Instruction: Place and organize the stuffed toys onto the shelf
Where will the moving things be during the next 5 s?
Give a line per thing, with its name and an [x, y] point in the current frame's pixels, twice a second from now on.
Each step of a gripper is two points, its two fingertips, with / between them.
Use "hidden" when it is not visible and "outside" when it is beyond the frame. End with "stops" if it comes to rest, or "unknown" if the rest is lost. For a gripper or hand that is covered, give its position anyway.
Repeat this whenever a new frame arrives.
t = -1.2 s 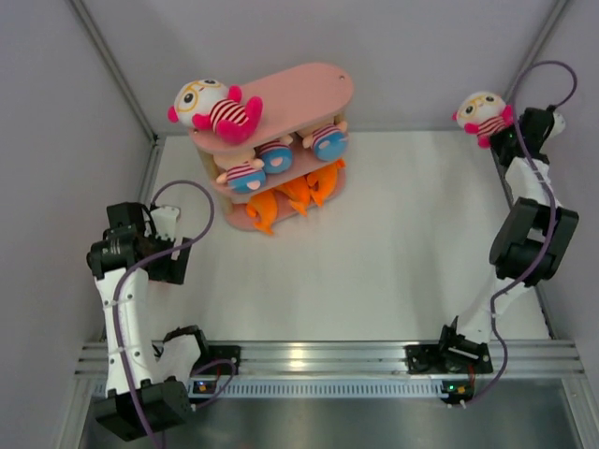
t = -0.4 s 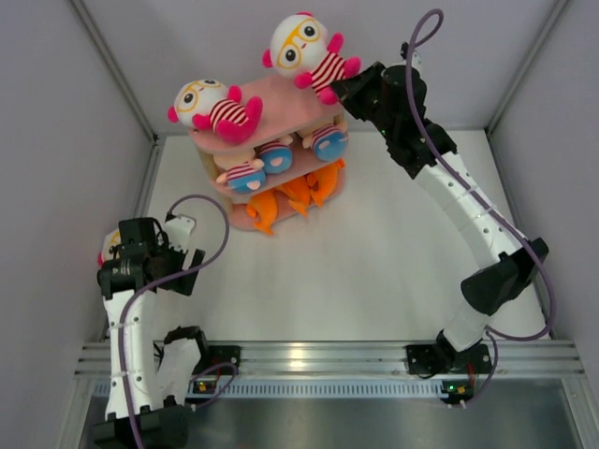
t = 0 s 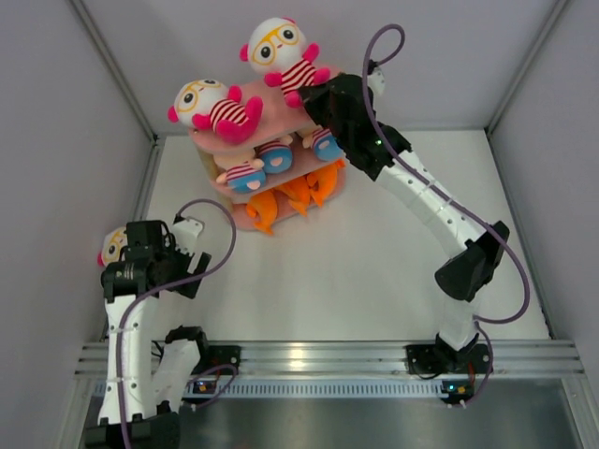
pink and white plush doll with glasses: [285, 61] [267, 82] [258, 88] stops
pink and white plush doll with glasses: [132, 252] [132, 252] [132, 252] [132, 252] [132, 252] [132, 252] [128, 248] [172, 263] [203, 274] [209, 278] [209, 281]
robot's left gripper: [165, 270]/[197, 284] [167, 270]/[199, 286] [165, 271]/[198, 287] [166, 275]/[196, 291] [123, 274]/[154, 277] [102, 244]/[134, 243] [129, 251]/[129, 251] [159, 256]/[160, 256] [207, 268]/[207, 269] stops
robot's right gripper: [300, 91]/[301, 92] [284, 103]/[288, 109] [267, 104]/[277, 116] [290, 83]/[303, 98] [337, 62]/[352, 74] [343, 69]/[363, 75] [338, 78]/[361, 79] [282, 217]/[290, 187] [241, 289]/[238, 261] [213, 294]/[213, 268] [215, 291]/[215, 287]

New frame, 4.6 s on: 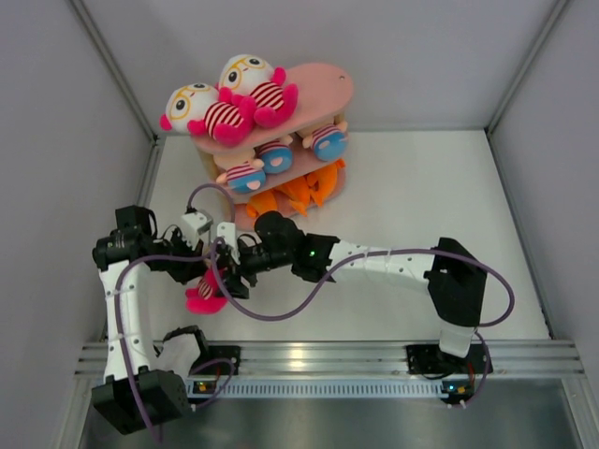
pink and white plush doll with glasses: [209, 278] [209, 282] [309, 284] [422, 142] [399, 49] [335, 66] [322, 69] stops
robot's left gripper: [207, 270]/[208, 270] [208, 273]/[208, 273] [193, 264]/[209, 278] [195, 269]/[211, 281] [194, 273]/[209, 285] [193, 275]/[209, 286] [191, 272]/[208, 282] [191, 272]/[208, 281] [186, 273]/[204, 283] [174, 281]/[196, 289] [164, 253]/[197, 257]
robot's right gripper: [213, 295]/[213, 270] [216, 290]/[216, 289] [300, 296]/[300, 294] [437, 132]/[438, 131] [398, 24]/[399, 23] [337, 65]/[337, 63] [338, 85]/[338, 84] [340, 103]/[340, 70] [366, 88]/[375, 46] [446, 142]/[480, 153] [443, 217]/[477, 230]

